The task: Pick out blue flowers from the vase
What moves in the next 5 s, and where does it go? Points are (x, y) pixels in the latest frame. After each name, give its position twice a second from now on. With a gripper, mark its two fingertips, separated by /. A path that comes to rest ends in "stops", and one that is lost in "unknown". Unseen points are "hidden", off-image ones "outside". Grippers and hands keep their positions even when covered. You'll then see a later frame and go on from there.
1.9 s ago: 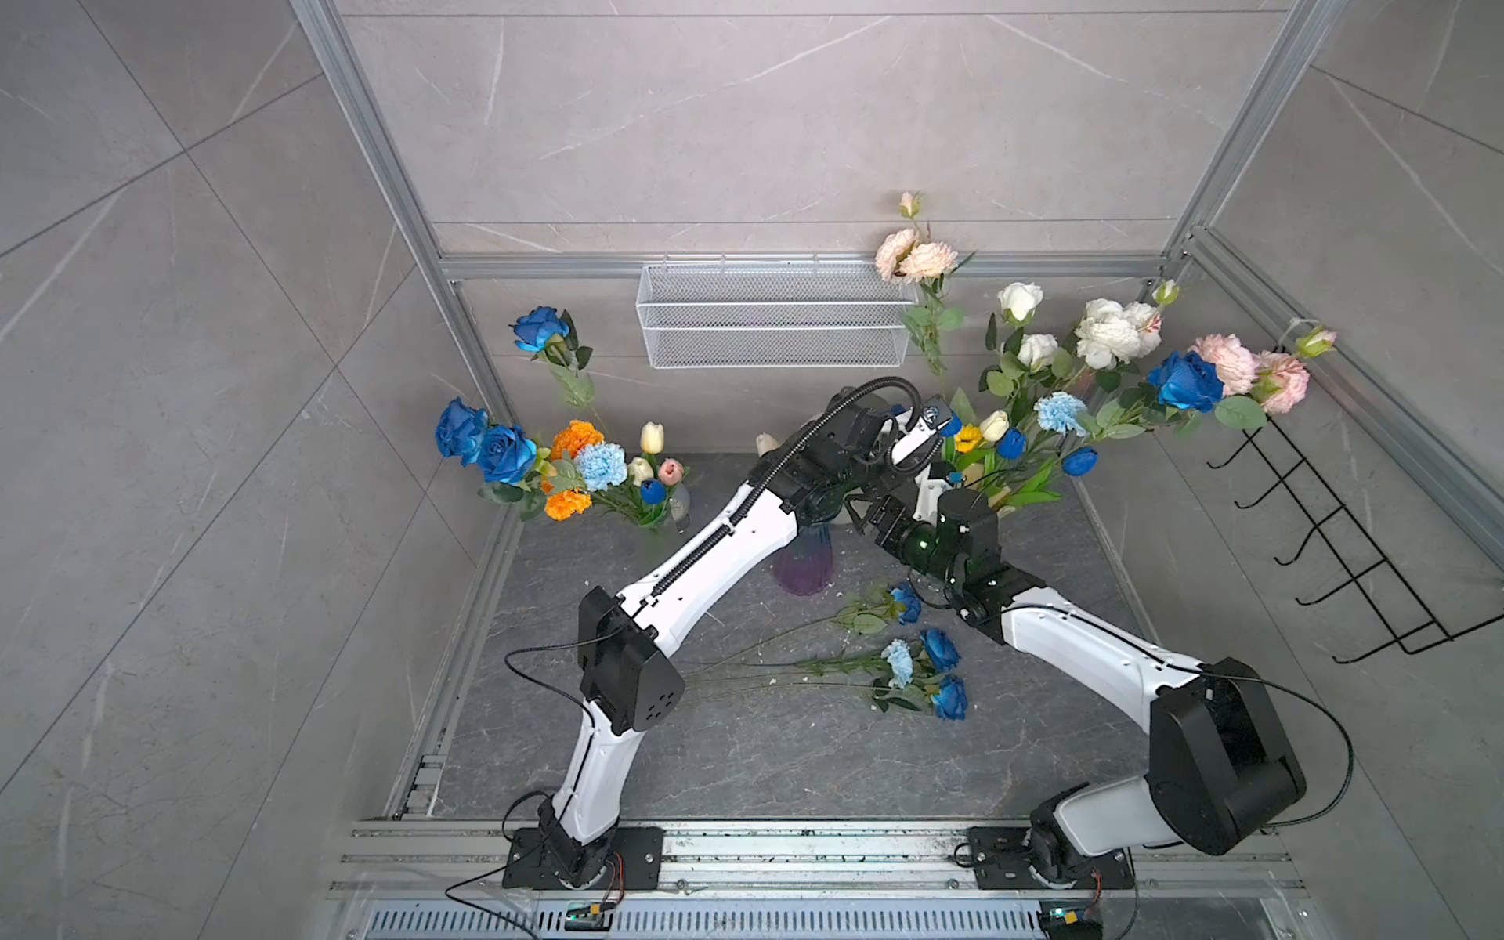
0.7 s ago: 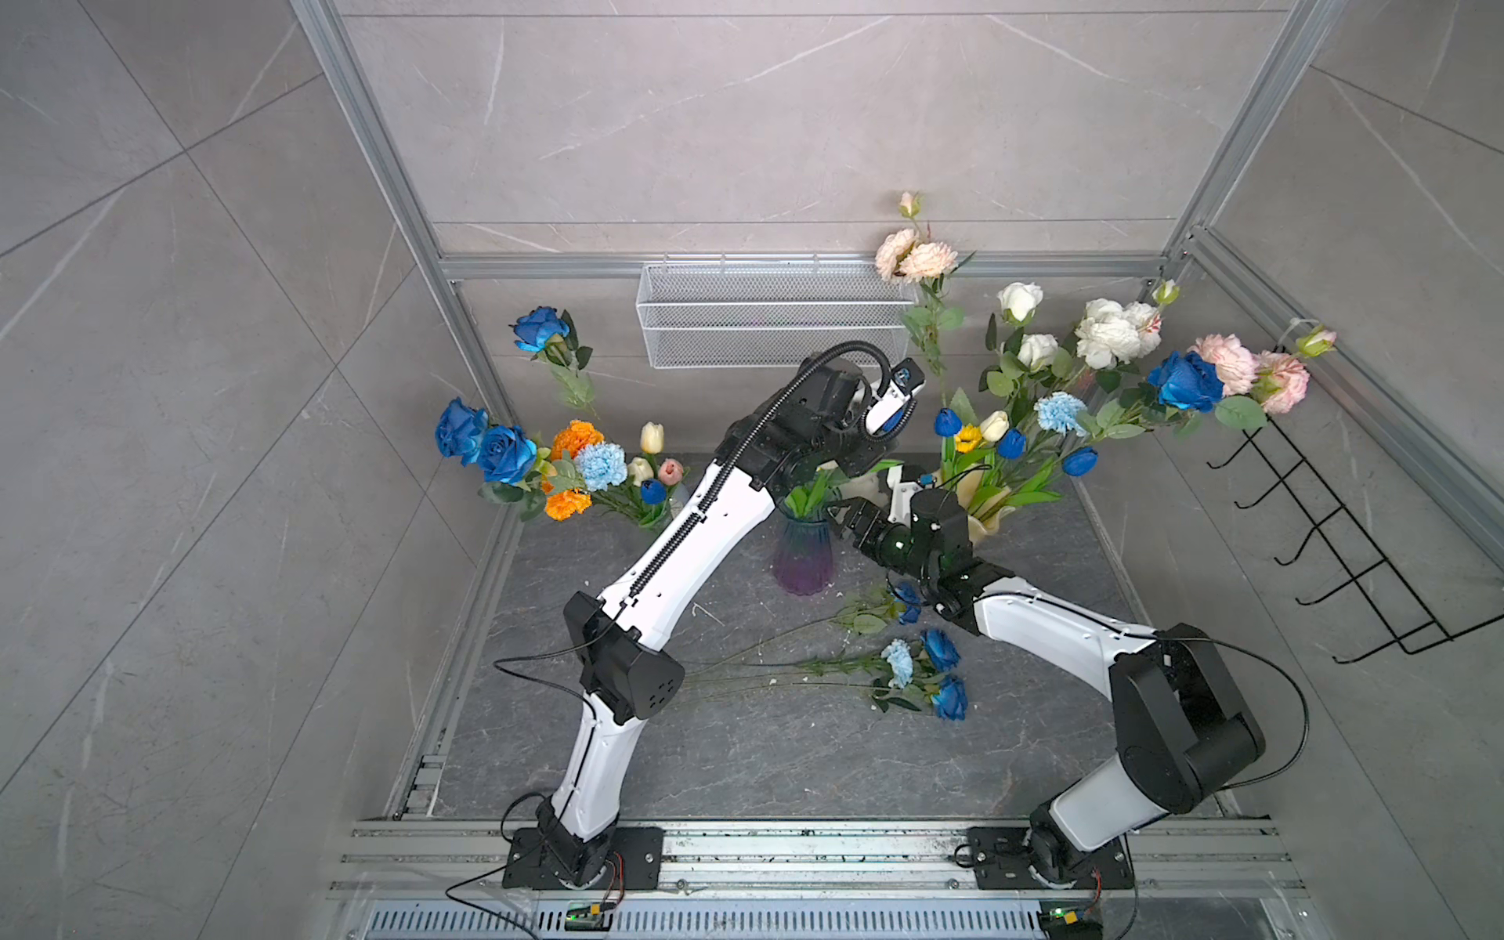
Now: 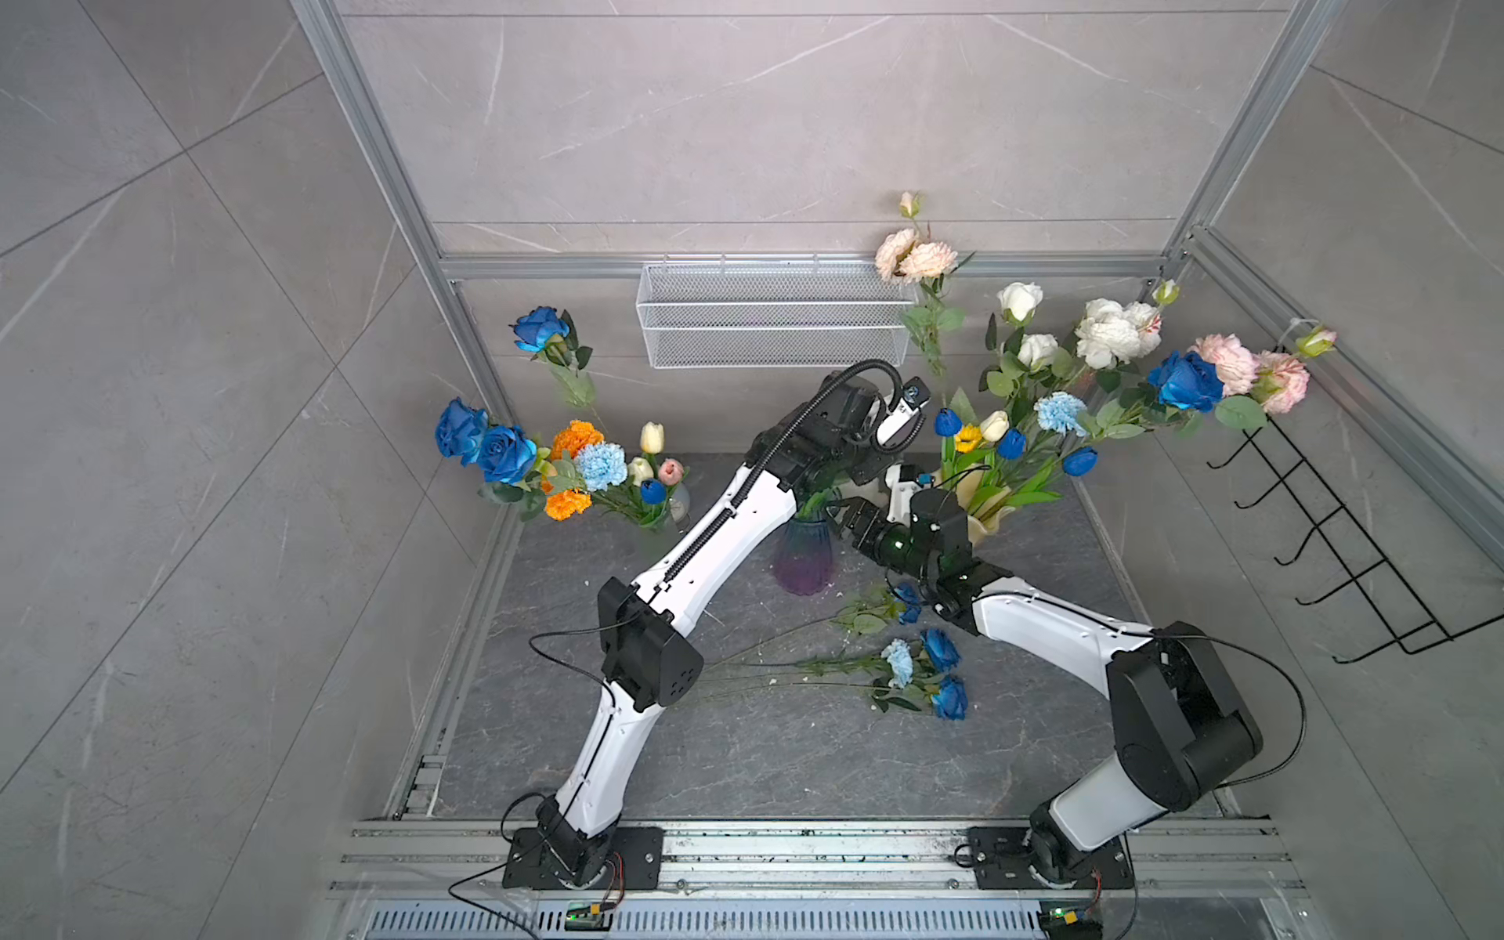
blue tulip: (846, 475) (846, 475) (846, 475) (839, 437) (788, 382) (686, 496) (743, 588) (788, 648) (805, 651) stops
robot's left gripper: (868, 417)/(892, 448) (876, 413)/(887, 428) (882, 409)/(892, 423) (881, 340)/(896, 356) (814, 282)/(838, 306) (701, 417)/(720, 437) (762, 570)/(766, 583) (832, 626)/(831, 641) (855, 614)/(852, 657) (793, 544)/(827, 597) (619, 538)/(693, 562)
robot's right gripper: (822, 506)/(850, 523) (820, 505)/(846, 522) (818, 505)/(844, 521) (818, 505)/(844, 522) (818, 504)/(844, 521) (851, 457)/(881, 470) (910, 475)/(945, 485) (923, 507)/(961, 516) (921, 516)/(965, 523) (859, 490)/(910, 484) (703, 504)/(757, 467)

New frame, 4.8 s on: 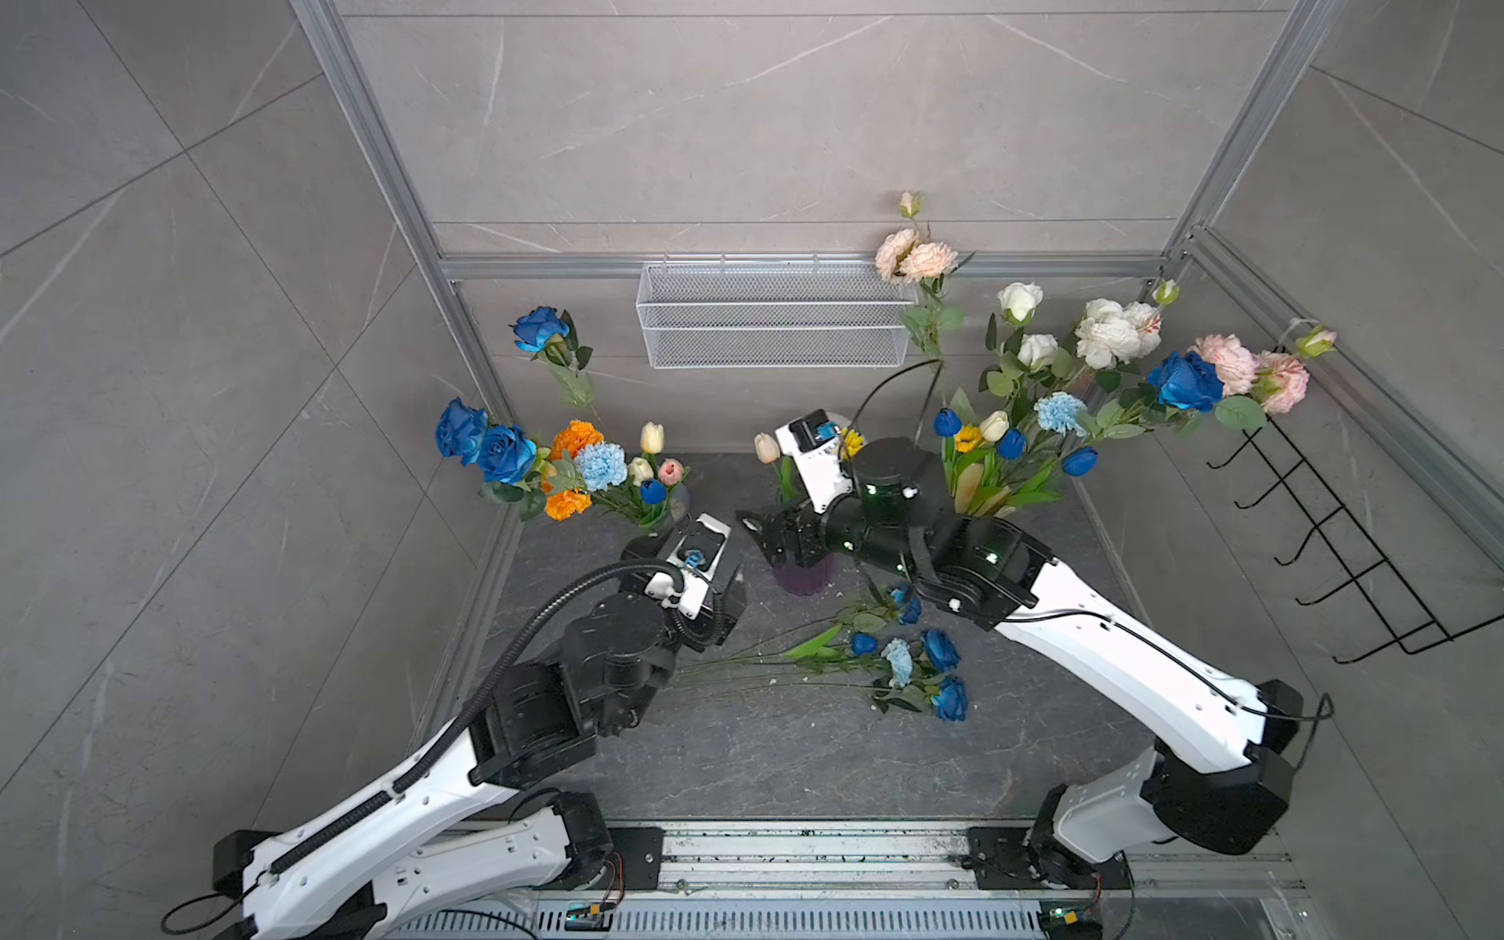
blue rose: (543, 479) (543, 479) (543, 479) (543, 479) (533, 476) (531, 474) (533, 471) (533, 466) (536, 457) (528, 422) (455, 421)
robot's left gripper: (676, 528)/(741, 563) (557, 541)/(643, 551) (475, 540)/(572, 538) (564, 517)/(649, 538) (533, 505)/(612, 509) (519, 508)/(594, 499) (510, 484)/(581, 468) (493, 468)/(565, 450) (508, 445)/(549, 435) (508, 387)/(528, 385) (442, 358)/(471, 361)
robot's right gripper: (740, 514)/(792, 479) (673, 502)/(722, 487) (666, 522)/(710, 524) (659, 506)/(701, 512) stops

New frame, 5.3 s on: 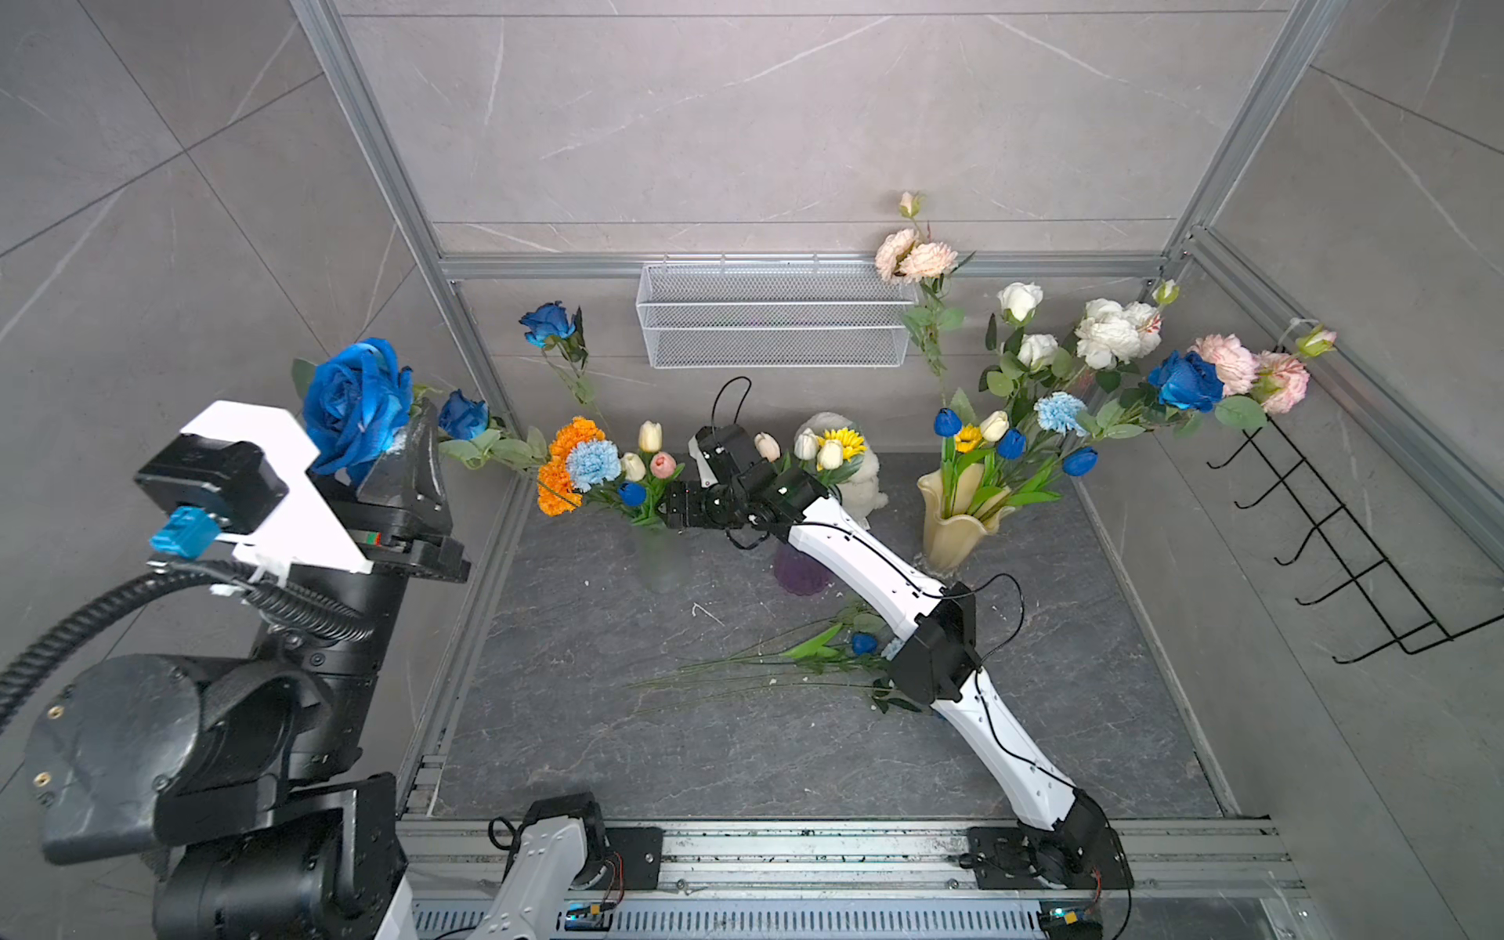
blue rose: (404, 430) (458, 463) (550, 501) (665, 551) (780, 606) (814, 627) (832, 639) stops
robot's left gripper: (397, 387)/(430, 392) (440, 431)/(470, 438) (547, 485)/(566, 493) (644, 500)/(658, 512) (803, 564)/(808, 579) (865, 620)/(868, 634) (894, 610)/(903, 652) (819, 516)/(856, 570) (571, 478)/(647, 495) (470, 490)/(535, 469) (477, 451)/(532, 432)
robot's right gripper: (656, 508)/(700, 509) (670, 469)/(725, 468) (788, 427)/(849, 431) (845, 433)/(906, 441) (879, 430)/(940, 441) (924, 423)/(983, 440) (922, 435)/(982, 448) (891, 441)/(947, 449) (700, 492)/(752, 482) (663, 498)/(714, 493) (659, 497)/(709, 495)

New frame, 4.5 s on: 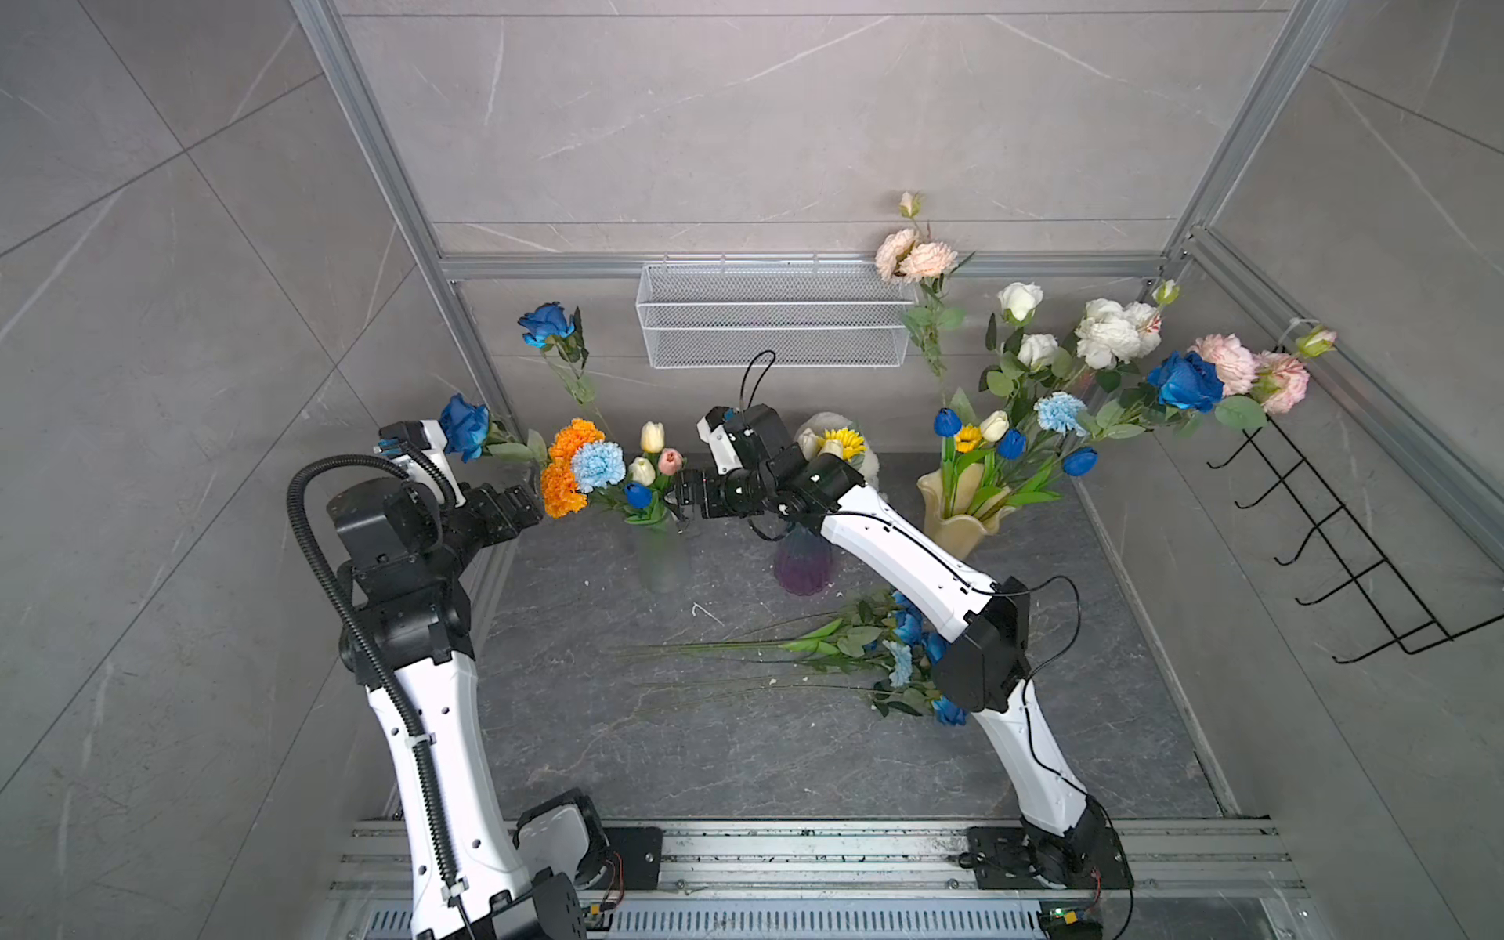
blue rose: (510, 456) (510, 449) (512, 444) (516, 423) (492, 363) (413, 298) (263, 350) (359, 430) (494, 511) (586, 566) (697, 598)
robot's left gripper: (472, 486)/(536, 465) (478, 451)/(532, 432) (493, 437)/(537, 421) (515, 406)/(526, 403) (497, 341)/(501, 340) (433, 265)/(440, 266) (310, 301)/(321, 302) (343, 355)/(354, 356) (511, 498)/(517, 500) (601, 558)/(605, 560) (723, 586)/(726, 589)
robot's right gripper: (663, 498)/(714, 493) (660, 496)/(710, 495) (663, 503)/(712, 502) (663, 511)/(711, 510) (662, 510)/(710, 509) (660, 498)/(708, 497) (676, 468)/(727, 466) (768, 430)/(822, 431) (844, 425)/(899, 432) (838, 444)/(892, 452) (839, 443)/(891, 452)

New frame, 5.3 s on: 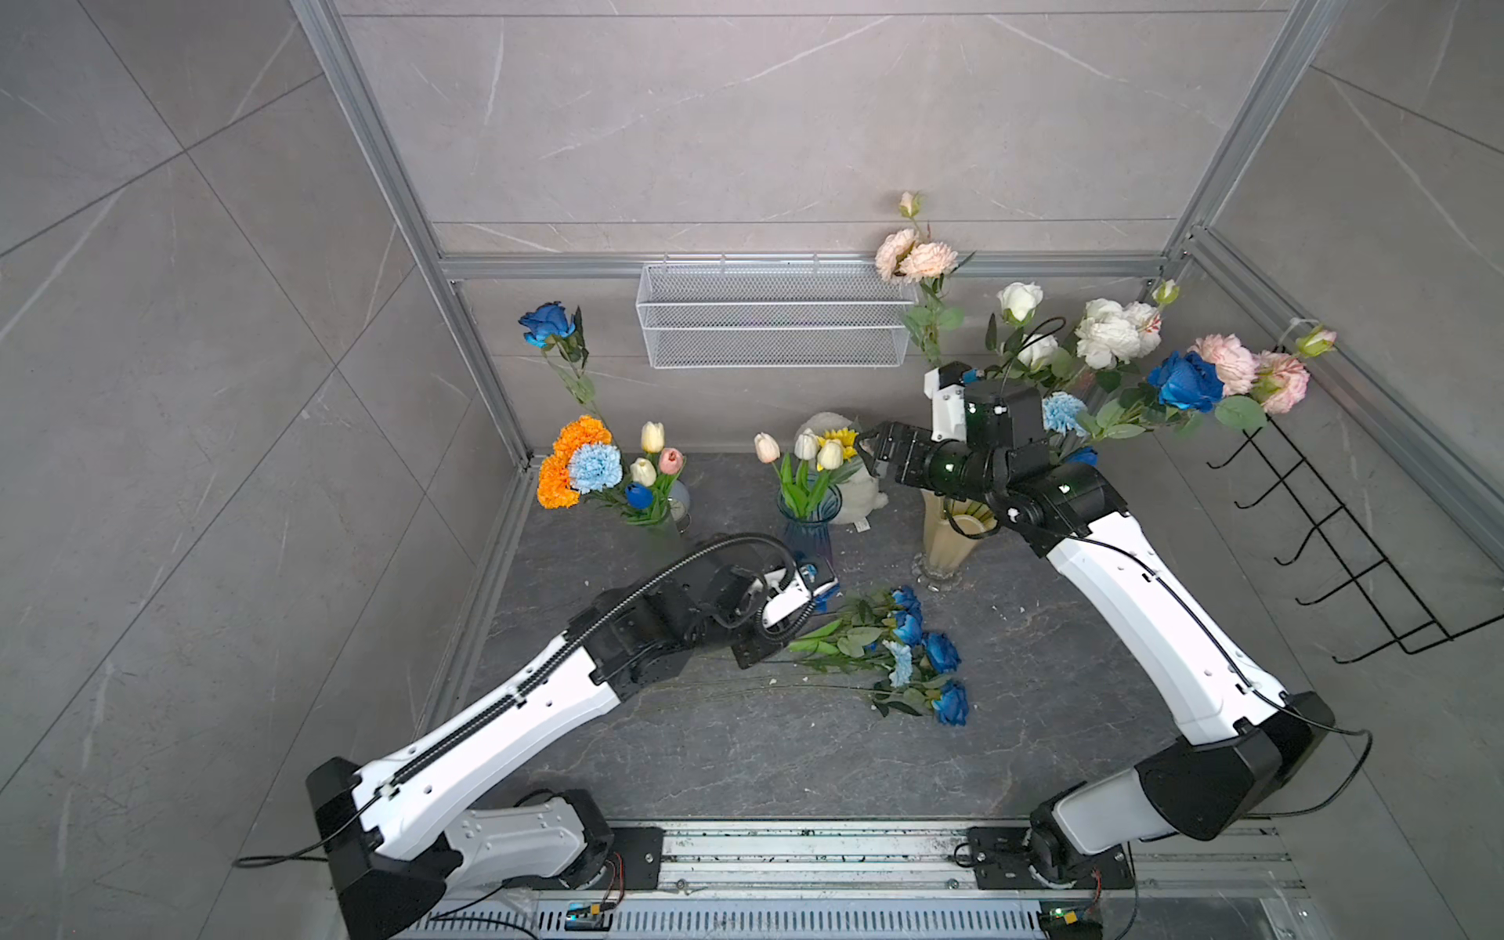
blue rose: (757, 616) (827, 666) (851, 701) (851, 714) stops
robot's left gripper: (792, 604)/(794, 608) (865, 654)/(865, 658) (883, 632)/(889, 667) (813, 555)/(839, 590) (581, 507)/(646, 525) (537, 494)/(604, 487) (531, 475)/(592, 461) (537, 475)/(596, 460) (526, 470)/(584, 453) (493, 439)/(541, 413) (516, 455)/(552, 426)
robot's right gripper: (857, 441)/(910, 453) (920, 431)/(976, 449) (917, 443)/(972, 460) (860, 457)/(913, 463) (688, 481)/(733, 479) (621, 441)/(659, 444) (630, 498)/(670, 491) (658, 537)/(689, 519) (637, 503)/(661, 490) (630, 511)/(653, 498) (637, 505)/(651, 498)

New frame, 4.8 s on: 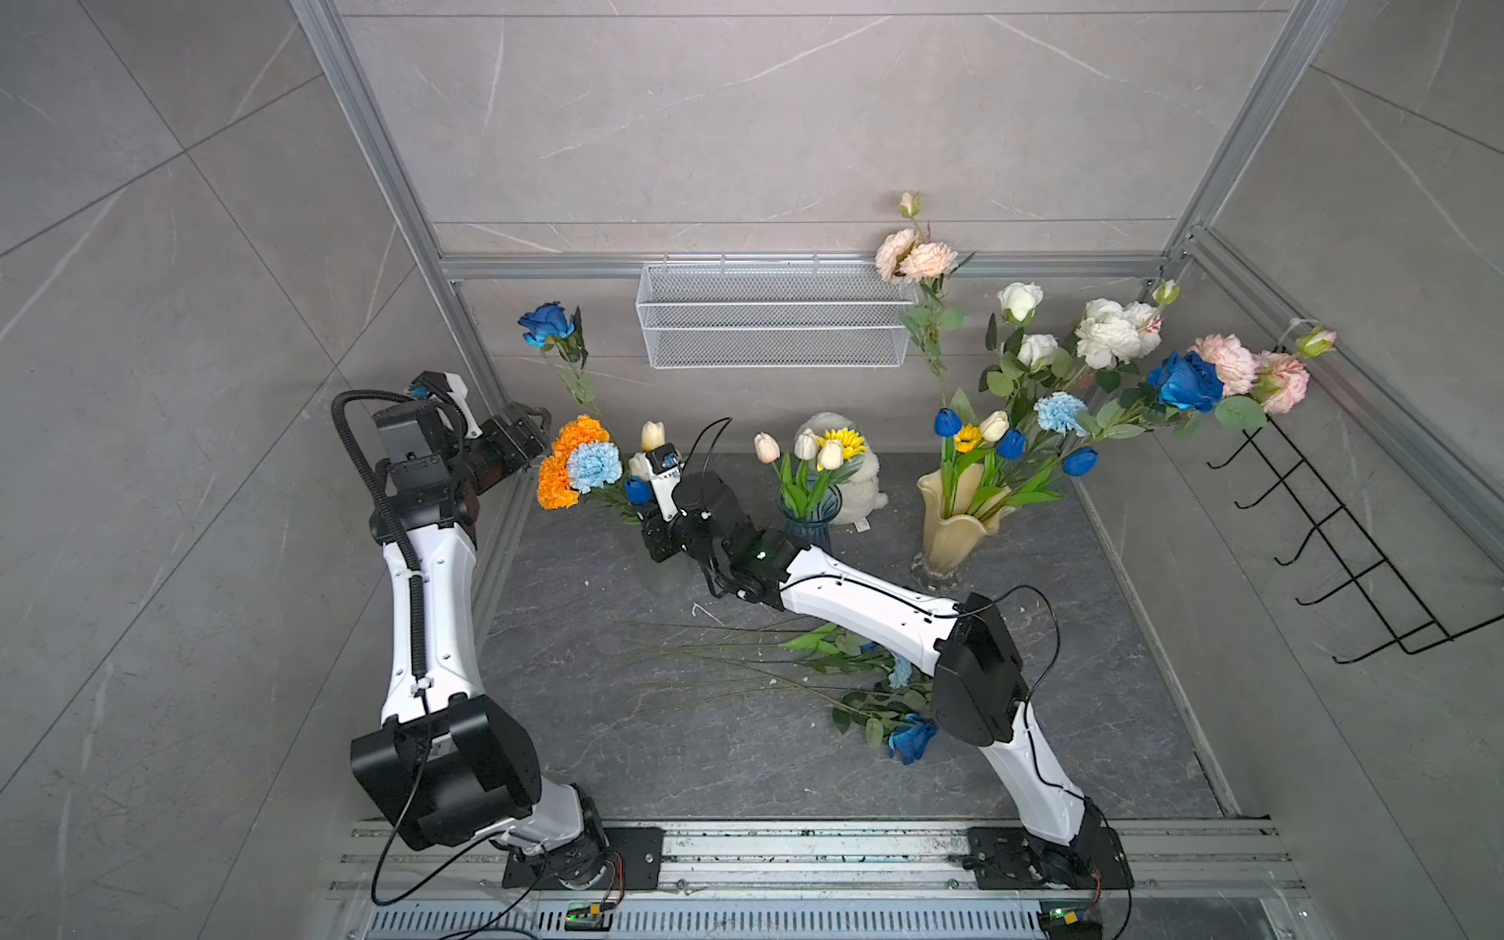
blue tulip: (644, 512) (646, 508) (651, 503) (673, 473) (694, 443) (766, 421) (799, 555) (780, 623) (783, 665) stops
robot's left gripper: (508, 444)/(547, 415) (536, 477)/(568, 448) (567, 490)/(589, 461) (585, 517)/(602, 488) (584, 513)/(601, 485) (548, 497)/(579, 472) (510, 483)/(553, 458) (507, 480)/(552, 456) (509, 479)/(553, 455) (514, 507)/(563, 487) (528, 534)/(575, 513)
robot's right gripper: (634, 507)/(653, 497) (643, 500)/(649, 497) (648, 496)/(650, 495) (648, 468)/(650, 467) (653, 451)/(656, 449) (761, 402)/(765, 400) (810, 543)/(812, 544) (806, 619)/(807, 621) (810, 606)/(822, 645) (700, 513)/(744, 516) (633, 505)/(654, 494)

